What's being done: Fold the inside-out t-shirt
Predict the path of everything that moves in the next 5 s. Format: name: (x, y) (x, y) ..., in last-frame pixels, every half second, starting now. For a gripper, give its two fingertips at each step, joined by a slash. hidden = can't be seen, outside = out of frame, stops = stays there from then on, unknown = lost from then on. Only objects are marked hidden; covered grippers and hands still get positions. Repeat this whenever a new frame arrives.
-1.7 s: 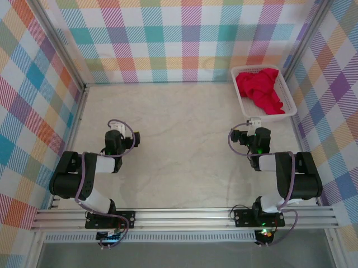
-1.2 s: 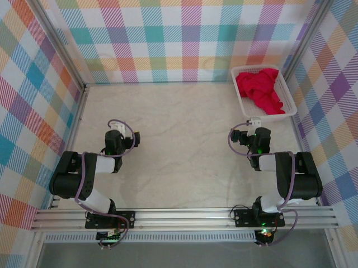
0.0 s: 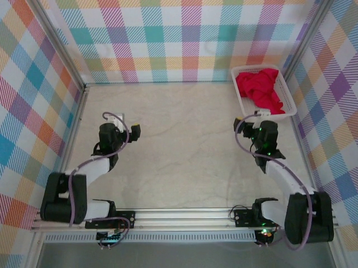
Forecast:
red t-shirt: (260, 89) (260, 89) (260, 90) (259, 90) (256, 95) (251, 100) (240, 71) (207, 95) (183, 126) (180, 128) (180, 128)
robot's left gripper: (117, 125)/(136, 125) (107, 131)/(126, 125) (97, 146)/(114, 134) (103, 144)/(120, 134) (105, 144)/(121, 133) (108, 146)/(124, 135) (108, 146)/(124, 135) (108, 147)/(124, 136) (121, 144)/(133, 135) (160, 153)/(174, 149) (176, 150)/(185, 149)
robot's right gripper: (240, 118)/(260, 120) (242, 88)/(256, 100) (247, 79)/(254, 94) (249, 86)/(250, 87) (244, 80)/(245, 80) (245, 79)/(245, 79) (248, 29)/(249, 30) (204, 49)/(205, 49) (187, 100)/(200, 102) (210, 140)/(220, 145) (208, 140)/(217, 144)

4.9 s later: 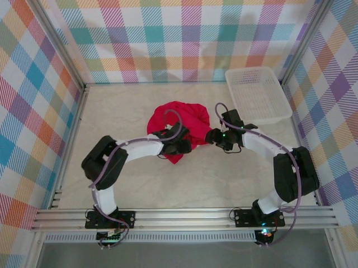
red t-shirt: (180, 128) (180, 127) (176, 128) (167, 132) (170, 133) (173, 135) (174, 137) (173, 143) (175, 140) (176, 139) (182, 135)
robot's left gripper: (175, 149)/(187, 148) (170, 150)/(170, 150) (148, 133)/(148, 133) (101, 111)/(102, 111) (113, 91)/(113, 91) (125, 120)/(137, 114) (148, 150)/(159, 145) (158, 122)/(167, 118) (150, 130)/(160, 126) (145, 151)/(155, 147) (136, 118)/(144, 115)
robot's right gripper: (207, 140)/(217, 144) (204, 138)/(212, 144) (198, 132)/(199, 132) (224, 101)/(225, 101) (230, 89)/(230, 89) (210, 114)/(218, 117) (197, 129)/(203, 132) (179, 169)/(188, 171) (197, 145)/(206, 147) (201, 138)/(203, 138) (215, 121)/(215, 121)

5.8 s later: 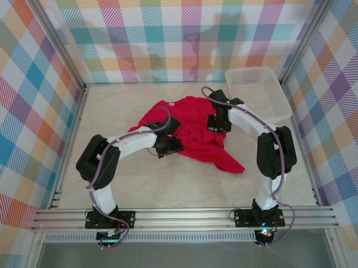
red t-shirt: (190, 130) (191, 130) (183, 125) (182, 125) (181, 125) (181, 125) (178, 122) (182, 131) (181, 146) (179, 148) (175, 132)
robot's left gripper: (166, 154)/(179, 150) (177, 149)/(185, 146) (156, 127)/(156, 127) (149, 128)/(149, 128) (140, 126)/(150, 123) (150, 149)/(158, 146) (153, 138)/(153, 138) (143, 151)/(143, 151) (134, 172)/(145, 168) (149, 141)/(159, 138) (142, 118)/(151, 114)
robot's right gripper: (215, 130)/(215, 130) (214, 130)/(214, 130) (226, 125)/(227, 126) (221, 125)/(222, 125) (214, 119)/(221, 121) (200, 146)/(203, 148) (198, 129)/(198, 129) (213, 150)/(213, 150) (219, 167)/(226, 170) (203, 133)/(208, 135) (194, 114)/(198, 115)

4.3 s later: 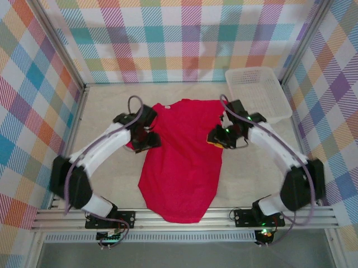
red t-shirt: (181, 155) (177, 139) (174, 126) (174, 126) (175, 123) (176, 120) (176, 120) (175, 119) (175, 118) (174, 116) (175, 112)
robot's left gripper: (144, 149)/(156, 146) (144, 132)/(153, 128) (135, 113)/(143, 108) (138, 139)/(149, 134) (141, 161)/(151, 156) (141, 155)/(151, 150) (140, 157)/(150, 152) (141, 157)/(152, 153) (170, 155)/(181, 161) (174, 149)/(185, 157) (160, 135)/(163, 136)
robot's right gripper: (209, 141)/(215, 144) (197, 128)/(201, 129) (197, 105)/(201, 107) (193, 119)/(198, 122) (195, 134)/(198, 136) (201, 135)/(206, 137) (201, 155)/(206, 156) (201, 158)/(202, 158) (194, 140)/(195, 140) (196, 139)/(197, 139) (204, 133)/(205, 133)

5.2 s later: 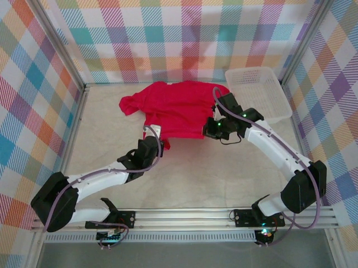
red t-shirt: (176, 111) (180, 108) (182, 115) (180, 115) (180, 114) (183, 114) (187, 116) (183, 113) stops
robot's left gripper: (155, 136)/(155, 136) (150, 117)/(150, 117) (164, 123)/(164, 123) (161, 121)/(162, 121) (158, 121)/(158, 121) (155, 116)/(156, 116) (169, 122)/(169, 122) (150, 95)/(150, 95) (161, 115)/(161, 115) (151, 111)/(151, 110) (147, 110)/(147, 110)
robot's right gripper: (205, 133)/(205, 133) (214, 120)/(214, 120) (218, 117)/(221, 118) (185, 147)/(193, 149) (187, 147)/(188, 147) (221, 126)/(221, 126) (239, 141)/(239, 141) (245, 116)/(246, 116) (193, 148)/(201, 149) (163, 155)/(177, 152) (173, 147)/(173, 147)

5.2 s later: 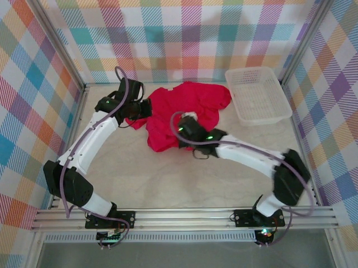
red t-shirt: (181, 114) (189, 114) (190, 117) (189, 117) (187, 115) (185, 115) (183, 126) (181, 137) (180, 135) (181, 138) (181, 138)
robot's left gripper: (148, 111)/(148, 111) (174, 117)/(174, 117) (180, 121)/(180, 121) (185, 119)/(185, 119) (189, 106)/(189, 106) (170, 106)/(170, 106) (139, 115)/(139, 115) (139, 124)/(139, 124) (138, 131)/(139, 131) (166, 134)/(176, 130) (177, 136)/(181, 134)
robot's right gripper: (184, 134)/(185, 134) (229, 116)/(230, 117) (217, 131)/(223, 133) (189, 134)/(193, 136) (166, 118)/(178, 125) (173, 125)/(173, 125) (184, 110)/(185, 110) (185, 116)/(185, 116) (181, 111)/(181, 111) (181, 119)/(181, 119) (182, 117)/(182, 117)

